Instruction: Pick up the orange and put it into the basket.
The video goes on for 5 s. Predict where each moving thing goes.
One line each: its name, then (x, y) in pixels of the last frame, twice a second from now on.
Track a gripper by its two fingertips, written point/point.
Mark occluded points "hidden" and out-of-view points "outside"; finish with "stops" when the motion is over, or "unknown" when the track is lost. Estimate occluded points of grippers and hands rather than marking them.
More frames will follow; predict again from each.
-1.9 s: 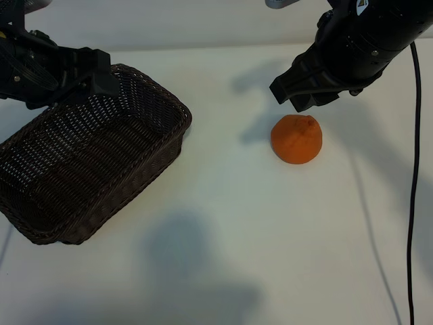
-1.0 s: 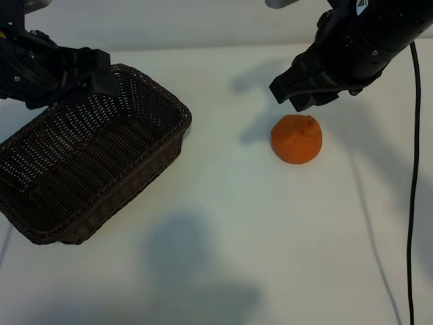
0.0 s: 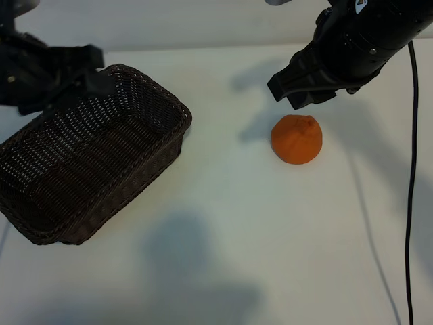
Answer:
dark brown wicker basket: (89, 154) (89, 154) (89, 154) (89, 154) (89, 154) (90, 152) (99, 144) (104, 140) stops
robot's left gripper: (74, 100)/(106, 88) outside outside outside outside/(2, 215) outside/(6, 212) outside/(26, 192) (4, 217)/(32, 192) (6, 227)/(35, 201) (4, 235)/(34, 209) (2, 214)/(30, 186)
robot's right gripper: (294, 101)/(317, 90) (291, 99)/(314, 88) (289, 99)/(313, 89) (287, 100)/(310, 90) (286, 100)/(310, 90) (286, 100)/(310, 90) (286, 99)/(310, 90) (286, 99)/(310, 90) (280, 102)/(303, 93) (277, 107)/(300, 98) (279, 111)/(301, 101)

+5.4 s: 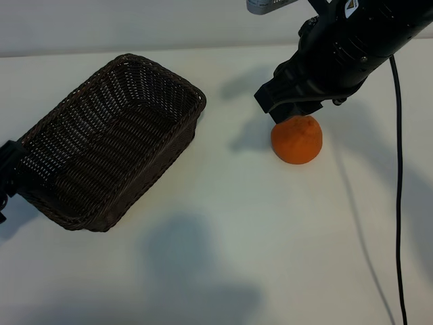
dark brown wicker basket: (104, 143) (104, 143) (104, 143) (104, 143) (104, 144) (109, 146) (125, 143) (138, 132) (149, 112) (163, 107) (166, 137)
robot's left gripper: outside/(27, 186) (2, 212)/(27, 182) (10, 212)/(35, 183) (18, 215)/(42, 187) (25, 217)/(46, 193) (32, 202)/(39, 195) (48, 183)/(55, 177) (45, 153)/(52, 148) (48, 116)/(56, 112) (89, 107)/(95, 104) (85, 127)/(93, 125)

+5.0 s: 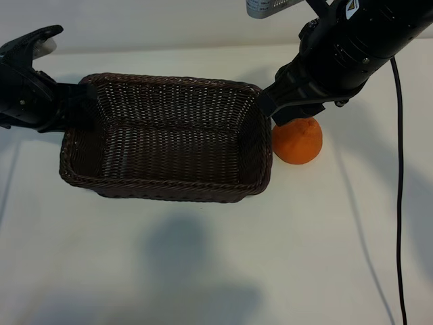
dark brown wicker basket: (166, 137) (164, 130) (173, 117) (180, 118) (185, 125) (190, 131) stops
robot's left gripper: (85, 127)/(93, 125) (83, 123)/(90, 122) (91, 110)/(98, 108) (101, 115)/(108, 113) (110, 125)/(116, 123) (108, 128)/(121, 123) (77, 126)/(105, 116) (46, 94)/(77, 86) (29, 74)/(62, 67) stops
robot's right gripper: (276, 118)/(298, 106) (276, 118)/(298, 106) (276, 117)/(298, 105) (275, 117)/(297, 105) (273, 117)/(295, 105) (273, 116)/(295, 105) (273, 116)/(294, 105) (268, 107)/(290, 96) (292, 79)/(316, 64) (299, 116)/(332, 98) (303, 102)/(338, 96)

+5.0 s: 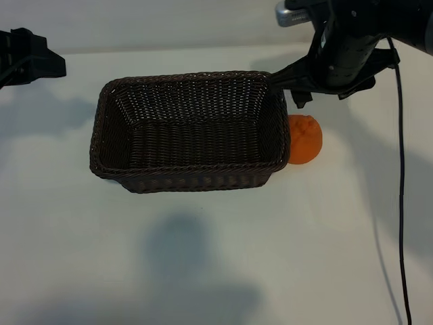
orange: (296, 139) (296, 139) (296, 139) (296, 139) (297, 138) (298, 136) (316, 103) (329, 67) (258, 70) (210, 103) (206, 130)
robot's right gripper: (302, 102)/(337, 96) (305, 109)/(339, 104) (298, 125)/(330, 119) (295, 135)/(325, 127) (303, 133)/(309, 131) (309, 131)/(314, 129) (324, 91)/(330, 89) (337, 52)/(343, 50) (245, 62)/(250, 59) (202, 95)/(207, 92) (203, 129)/(208, 127)

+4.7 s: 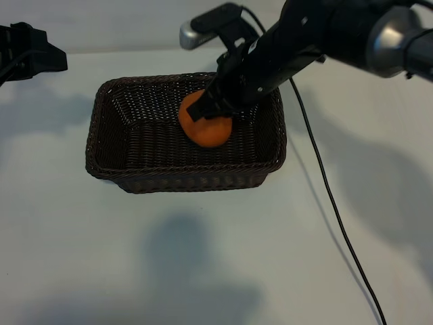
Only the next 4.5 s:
orange: (206, 118) (206, 136) (206, 146) stops
robot's left gripper: (31, 68)/(63, 61) (31, 68)/(63, 61) (31, 68)/(63, 61) (31, 68)/(63, 62) (32, 72)/(64, 65) (39, 69)/(69, 60) (66, 72)/(93, 61) (70, 74)/(97, 63) stops
robot's right gripper: (204, 112)/(208, 109) (202, 129)/(208, 126) (189, 133)/(220, 120) (208, 120)/(240, 107) (240, 87)/(275, 70) (239, 59)/(276, 43) (229, 80)/(262, 67) (227, 87)/(259, 74) stops

